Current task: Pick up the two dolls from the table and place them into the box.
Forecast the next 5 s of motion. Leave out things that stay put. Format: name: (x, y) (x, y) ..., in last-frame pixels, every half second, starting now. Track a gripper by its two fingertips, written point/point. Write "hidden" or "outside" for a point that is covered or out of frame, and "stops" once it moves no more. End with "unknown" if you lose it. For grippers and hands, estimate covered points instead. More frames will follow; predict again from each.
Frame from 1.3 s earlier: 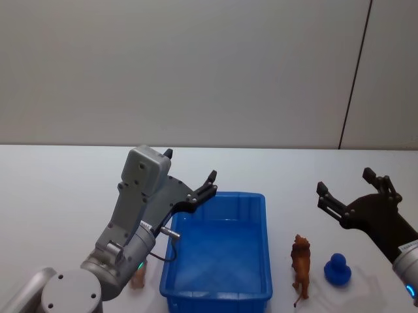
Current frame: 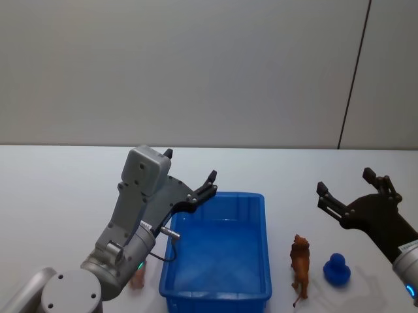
blue rubber duck: (338, 270) (338, 270) (338, 270) (338, 270) (338, 270) (338, 270) (337, 269) (338, 259) (337, 237) (309, 226) (261, 236)
robot's right gripper: (319, 189)/(362, 174) (319, 189)/(362, 174) (323, 195)/(366, 182) (332, 221)/(373, 209) (332, 244)/(371, 232) (322, 257)/(356, 245) (320, 264)/(339, 256) (322, 257)/(332, 253) (325, 228)/(333, 224) (299, 215)/(305, 212) (244, 230)/(248, 228)

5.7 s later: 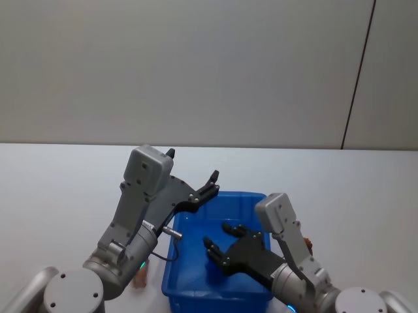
blue rubber duck: (219, 268) (218, 244) (221, 240) (216, 244) stops
brown toy lion: (301, 265) (301, 265) (301, 265) (301, 265) (301, 265) (301, 265) (300, 265) (294, 263) (296, 243) (287, 218) (258, 224)
robot's right gripper: (205, 242)/(220, 230) (220, 237)/(252, 217) (259, 227)/(297, 211) (291, 238)/(333, 225) (294, 260)/(337, 248) (285, 270)/(326, 259) (281, 270)/(313, 261) (284, 273)/(298, 269) (284, 254)/(296, 251) (278, 223)/(291, 219) (247, 226)/(260, 220)

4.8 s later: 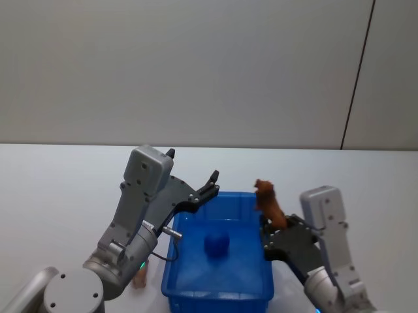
blue rubber duck: (216, 245) (214, 243) (208, 223) stops
brown toy lion: (272, 209) (233, 253) (214, 275) stops
robot's left gripper: (169, 151)/(211, 171) (169, 151)/(211, 171) (169, 151)/(211, 171) (169, 151)/(211, 171) (169, 151)/(211, 171) (163, 155)/(205, 173) (137, 171)/(180, 184) (117, 197)/(160, 206) (112, 226)/(153, 232) (113, 243)/(152, 249) (115, 248)/(148, 253)
robot's right gripper: (258, 221)/(270, 216) (225, 239)/(249, 226) (220, 240)/(257, 220) (259, 225)/(300, 210) (303, 224)/(347, 215) (321, 225)/(365, 218) (326, 226)/(371, 219) stops

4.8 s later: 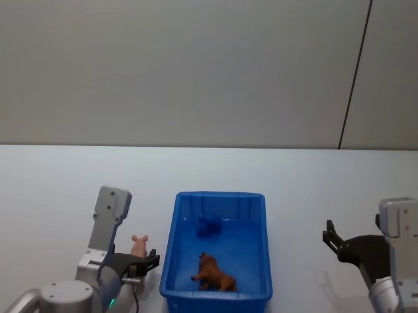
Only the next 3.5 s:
pink toy pig: (138, 260) (137, 255) (135, 251) (144, 231) (154, 207) (181, 208) (213, 233) (229, 239)
robot's left gripper: (112, 247)/(151, 252) (121, 249)/(144, 253) (127, 244)/(141, 247) (133, 223)/(147, 226) (146, 199)/(159, 203) (173, 180)/(186, 186) (200, 167)/(227, 183) (218, 161)/(251, 185)

